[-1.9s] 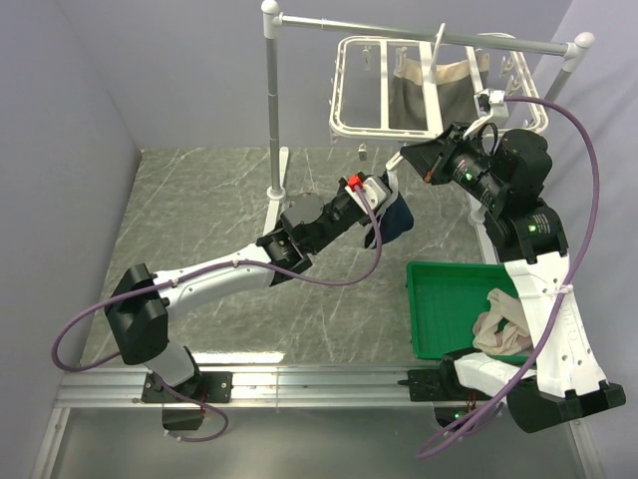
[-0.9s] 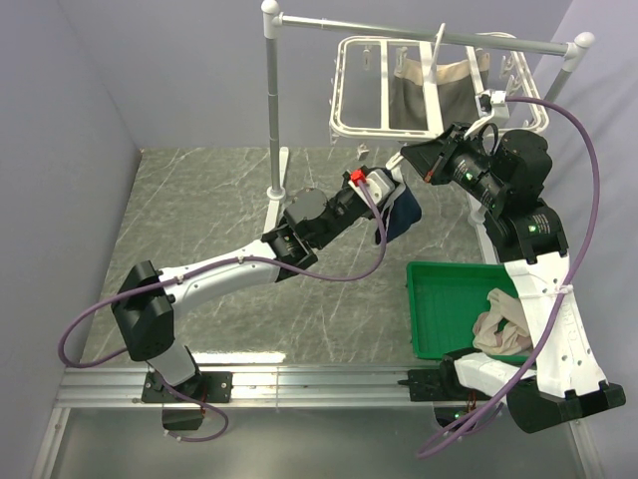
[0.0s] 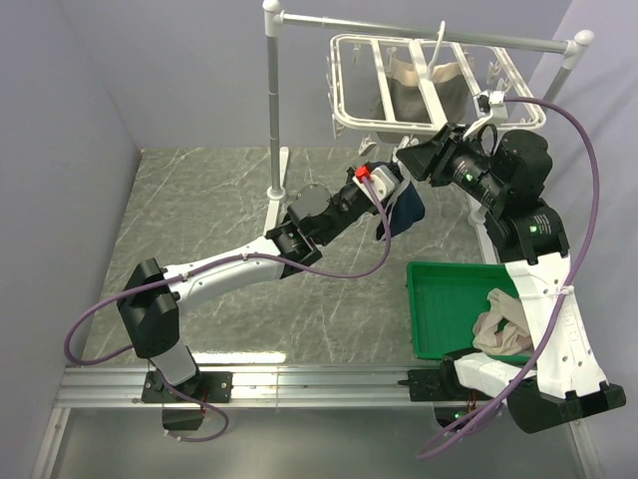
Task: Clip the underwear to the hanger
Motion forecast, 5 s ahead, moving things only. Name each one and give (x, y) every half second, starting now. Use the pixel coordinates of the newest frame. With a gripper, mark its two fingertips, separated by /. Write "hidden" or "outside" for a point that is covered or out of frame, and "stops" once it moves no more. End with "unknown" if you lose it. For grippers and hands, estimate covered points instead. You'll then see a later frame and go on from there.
navy underwear with white trim: (400, 202) (400, 199) (396, 198) (393, 199) (403, 203) (407, 193) (405, 204) (407, 195) (409, 201) (414, 197) (412, 202)
robot's left gripper: (399, 165)/(399, 165) (398, 162)/(402, 167) (385, 172)/(398, 188) (369, 189)/(384, 207) (349, 204)/(369, 239) (351, 203)/(366, 236) (340, 130)/(359, 142) (312, 103)/(334, 112) (314, 124)/(333, 139) (312, 148)/(326, 168) (316, 159)/(327, 180)
robot's right gripper: (399, 150)/(409, 151) (396, 156)/(415, 155) (408, 176)/(433, 170) (425, 193)/(453, 186) (437, 205)/(466, 199) (467, 186)/(495, 189) (504, 142)/(531, 154) (519, 148)/(543, 157) (522, 138)/(545, 142) (509, 134)/(520, 135) (506, 131)/(506, 131)

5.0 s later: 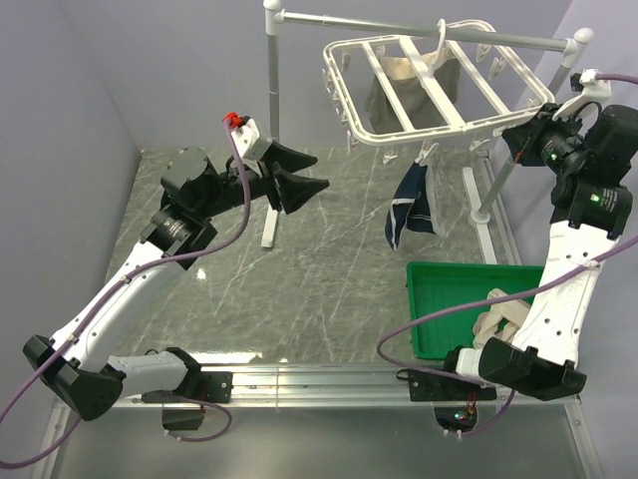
navy underwear with white trim: (412, 203) (407, 195) (371, 188) (368, 180) (347, 177) (357, 183) (354, 181) (350, 180) (347, 188) (357, 184) (343, 186)
white clip hanger: (435, 83) (434, 85) (428, 85) (426, 86) (426, 87) (425, 86) (425, 85) (426, 85) (436, 80) (420, 84) (411, 85)
grey underwear with beige waistband: (414, 91) (432, 103) (450, 95) (458, 111) (461, 108) (458, 108) (459, 106) (462, 105) (476, 96) (456, 102) (438, 101)
robot's left gripper: (317, 160)/(328, 182) (378, 178)/(383, 205) (433, 175)/(438, 199) (447, 164)/(455, 187) (451, 158)/(459, 178) (461, 164)/(463, 168) (460, 166)/(462, 172) (462, 170)/(464, 176) (461, 168)/(463, 174) (447, 168)/(456, 192) (391, 204)/(385, 252)
robot's right gripper: (506, 131)/(506, 131) (493, 142)/(493, 142) (474, 154)/(474, 154) (467, 158)/(467, 158) (463, 162)/(463, 162) (459, 166)/(459, 166) (459, 170)/(486, 171) (455, 160)/(477, 166) (461, 157)/(464, 158) stops

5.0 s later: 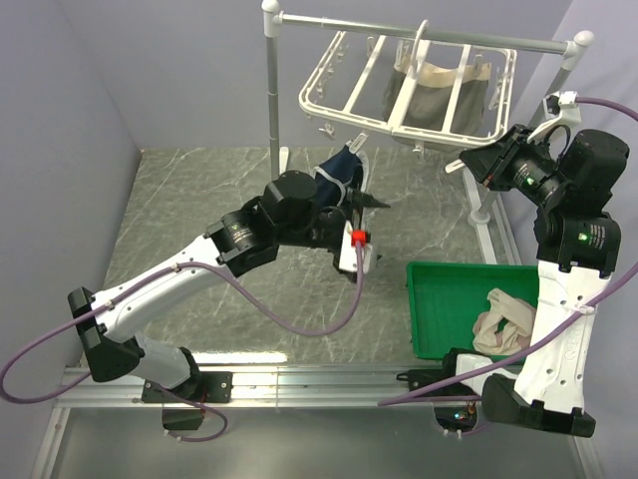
navy underwear with white trim: (342, 187) (358, 186) (346, 191) (357, 190) (350, 192) (352, 190) (356, 194) (374, 200) (385, 194) (390, 189) (393, 185)
grey underwear with beige waistband: (437, 101) (441, 100) (441, 101) (441, 100) (442, 100) (441, 100) (436, 99) (426, 99) (420, 102) stops
robot's left gripper: (389, 208)/(381, 255) (375, 226)/(351, 256) (381, 220)/(356, 245) (387, 213)/(359, 234) (390, 207)/(362, 228) (369, 207)/(369, 207) (379, 206)/(379, 206) (391, 197)/(391, 197) (410, 190)/(410, 190) (415, 176)/(415, 176) (420, 165)/(420, 165)

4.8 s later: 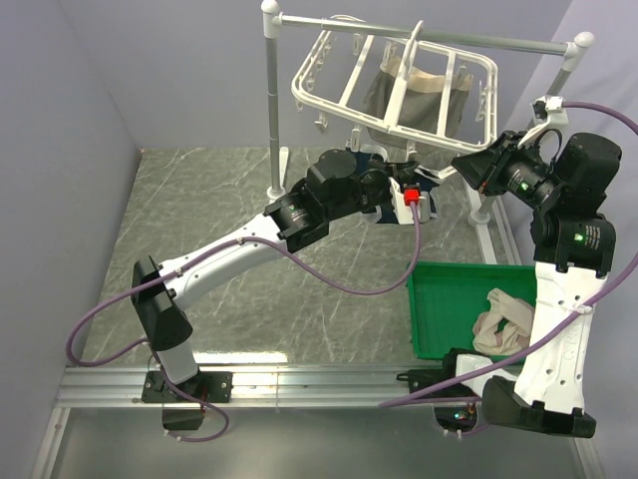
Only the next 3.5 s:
grey underwear with beige waistband: (419, 101) (418, 99) (416, 98) (418, 98) (433, 104) (440, 109) (438, 105) (437, 104)
robot's left gripper: (419, 166)/(419, 166) (428, 168)/(428, 168) (430, 160)/(430, 160) (431, 160)/(431, 160) (432, 163)/(432, 163) (426, 166)/(428, 187) (394, 194)/(398, 240) (275, 193)/(302, 221)
robot's right gripper: (455, 161)/(458, 160) (453, 161)/(456, 161) (455, 163)/(459, 163) (454, 163)/(462, 162) (446, 168)/(462, 168) (443, 171)/(470, 168) (439, 197)/(470, 190) (432, 246)/(464, 235)

